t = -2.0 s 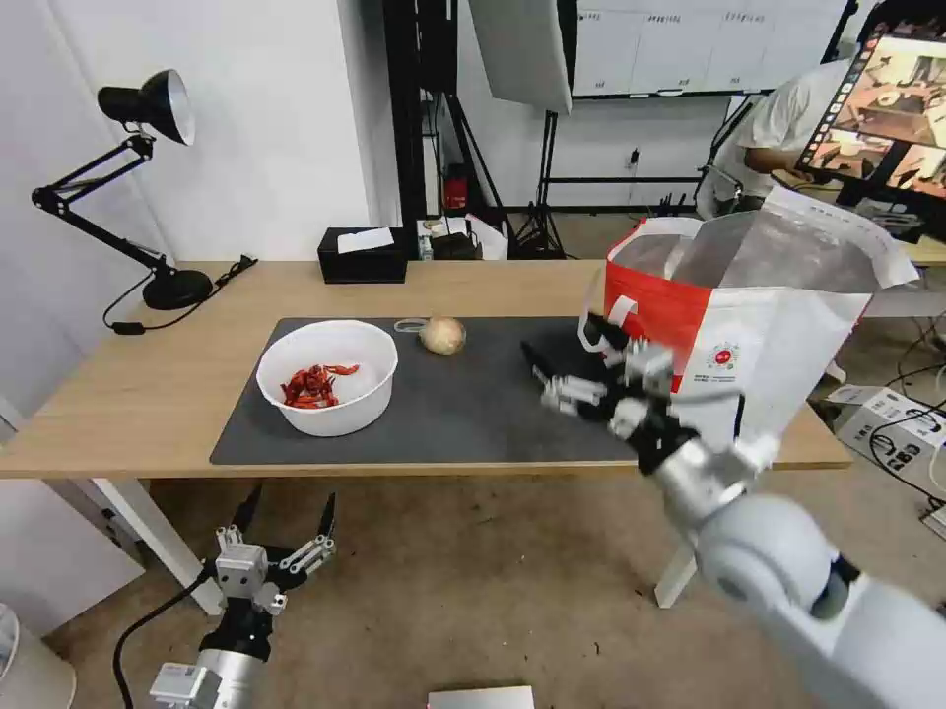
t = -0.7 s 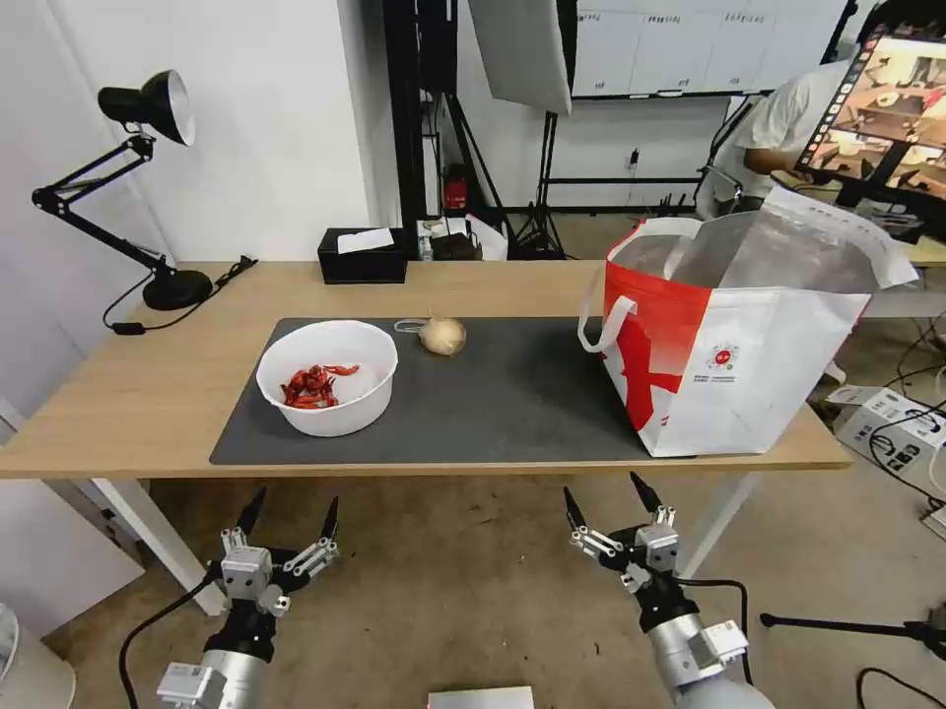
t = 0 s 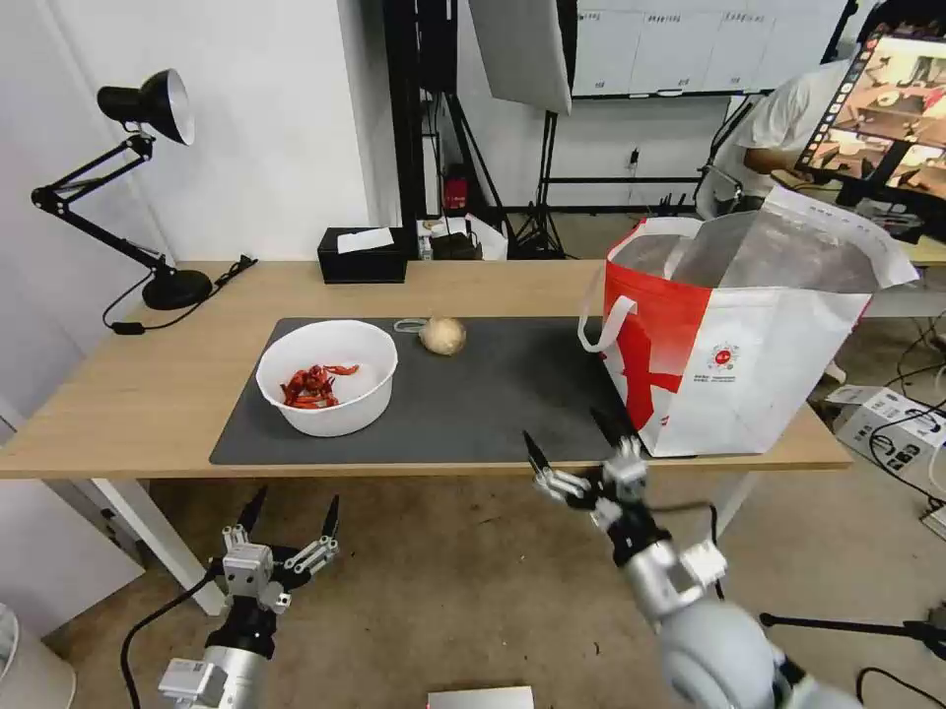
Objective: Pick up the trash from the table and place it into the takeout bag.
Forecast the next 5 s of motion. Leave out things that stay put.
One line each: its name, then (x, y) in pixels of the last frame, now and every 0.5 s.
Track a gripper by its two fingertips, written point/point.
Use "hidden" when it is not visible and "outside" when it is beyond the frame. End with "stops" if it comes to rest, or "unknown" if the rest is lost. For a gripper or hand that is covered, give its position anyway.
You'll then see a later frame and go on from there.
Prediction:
beige ball in clear plastic wrap: (442, 335) (442, 335) (442, 335) (442, 335) (440, 335) (438, 334) (462, 324) (543, 301) (645, 241) (711, 208) (720, 228)
robot's left gripper: (264, 490)/(338, 499) (255, 492)/(330, 499) (249, 497)/(323, 503) (244, 495)/(318, 501) (244, 497)/(319, 503) (243, 499)/(318, 505) (243, 501)/(320, 507) (267, 504)/(342, 512) stops
robot's right gripper: (593, 415)/(529, 439) (527, 324)/(468, 346) (478, 299)/(427, 317) (463, 311)/(415, 326) (466, 324)/(421, 339) (451, 331)/(426, 339) (461, 326)/(456, 327) (536, 314)/(531, 316) (656, 215)/(650, 215) (728, 210)/(722, 209) (744, 221)/(700, 220)

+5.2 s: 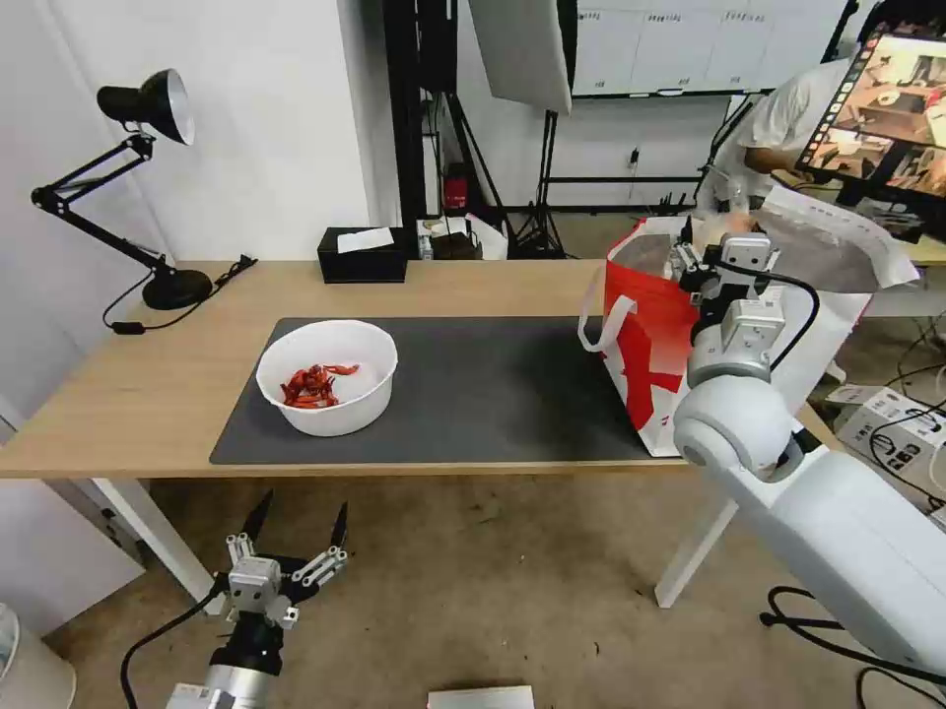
robot's left gripper: (269, 496)/(347, 506) (271, 497)/(348, 507) (271, 496)/(348, 506) (269, 495)/(347, 505) (264, 490)/(344, 500) (261, 493)/(342, 502) (271, 496)/(350, 507) (269, 497)/(349, 507) (142, 394)/(232, 397) (187, 358)/(256, 359) (203, 363)/(263, 354)
robot's right gripper: (754, 223)/(692, 221) (768, 228)/(680, 226) (766, 223)/(677, 221) (755, 216)/(666, 216) (618, 290)/(545, 312) (639, 446)/(572, 470) (657, 479)/(590, 496) (649, 466)/(581, 484) stops

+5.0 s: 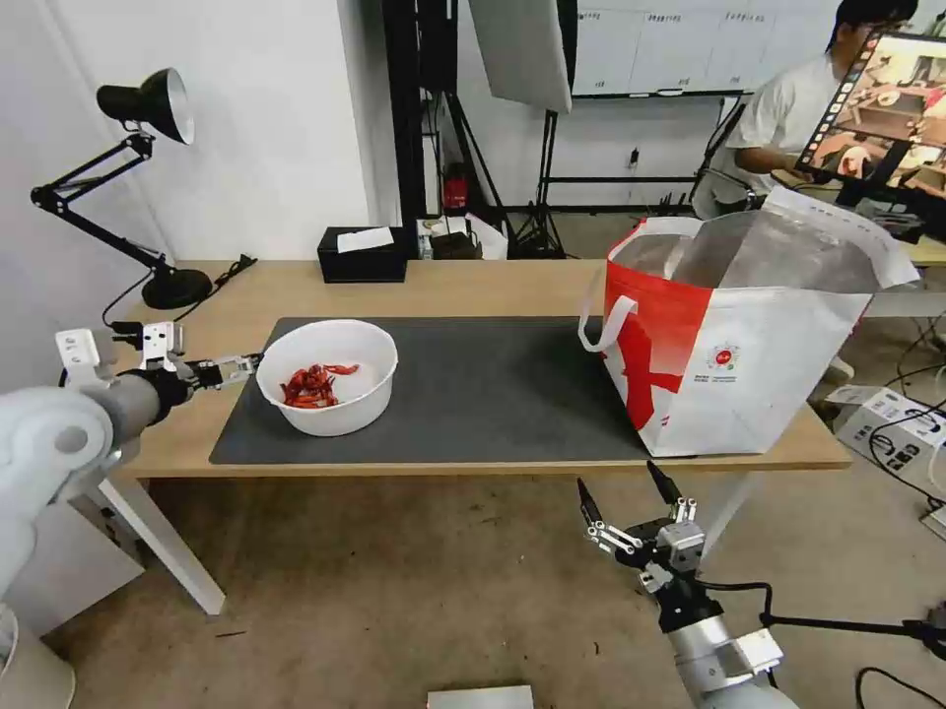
white bowl with crayfish shells: (327, 377) (327, 377) (327, 377) (327, 377) (326, 377) (327, 379) (354, 380) (423, 331) (491, 272) (559, 214) (620, 170)
robot's left gripper: (203, 363)/(263, 354) (220, 378)/(275, 366) (231, 375)/(284, 361) (236, 380)/(289, 365) (258, 385)/(293, 375) (279, 382)/(286, 380) (293, 375)/(293, 375) (375, 310)/(375, 310) (436, 267)/(436, 267) (476, 197)/(476, 197) (537, 154)/(537, 154)

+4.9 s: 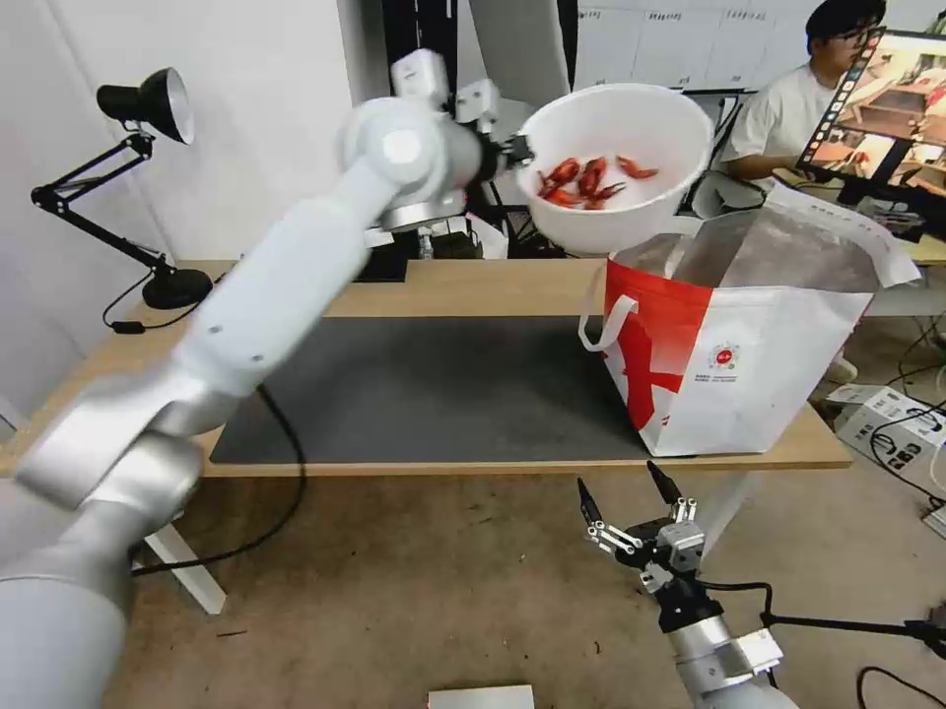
white bowl with crayfish shells: (613, 167) (649, 182) (684, 198) (730, 224) (761, 264) hidden hidden hidden hidden hidden hidden
robot's left gripper: (521, 158)/(521, 158) (616, 148)/(616, 148) (617, 169)/(617, 169) (659, 191)/(660, 191) (687, 234)/(687, 234) (670, 255)/(690, 259) (655, 251)/(714, 261) (578, 176)/(653, 185) (408, 216)/(473, 220) (254, 310)/(323, 311) (207, 413)/(282, 409)

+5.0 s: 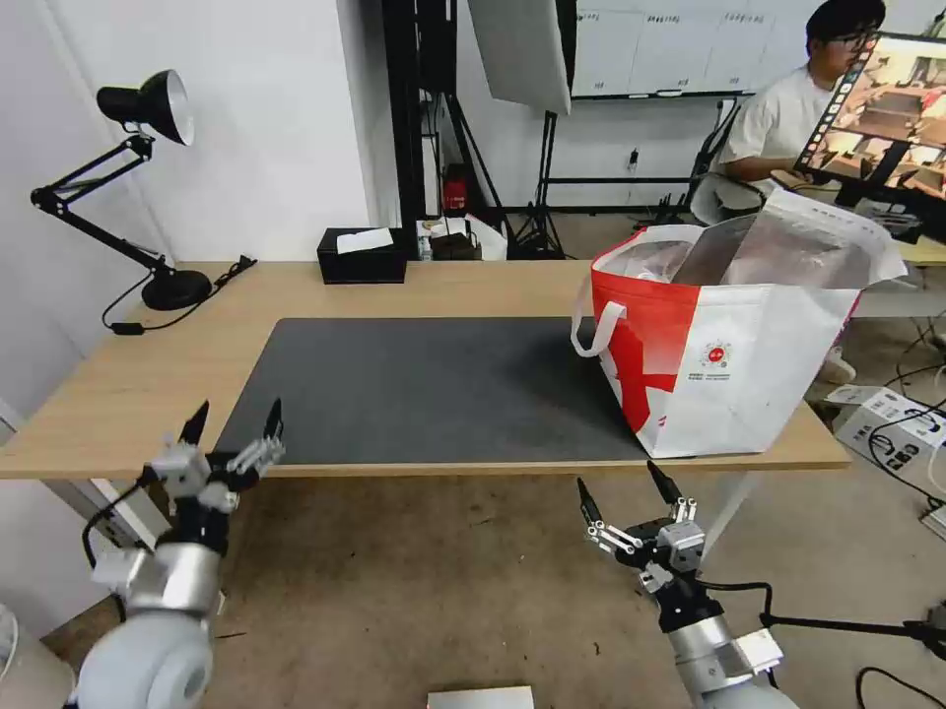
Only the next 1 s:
robot's left gripper: (207, 413)/(282, 409) (205, 463)/(284, 463) (216, 483)/(295, 485)

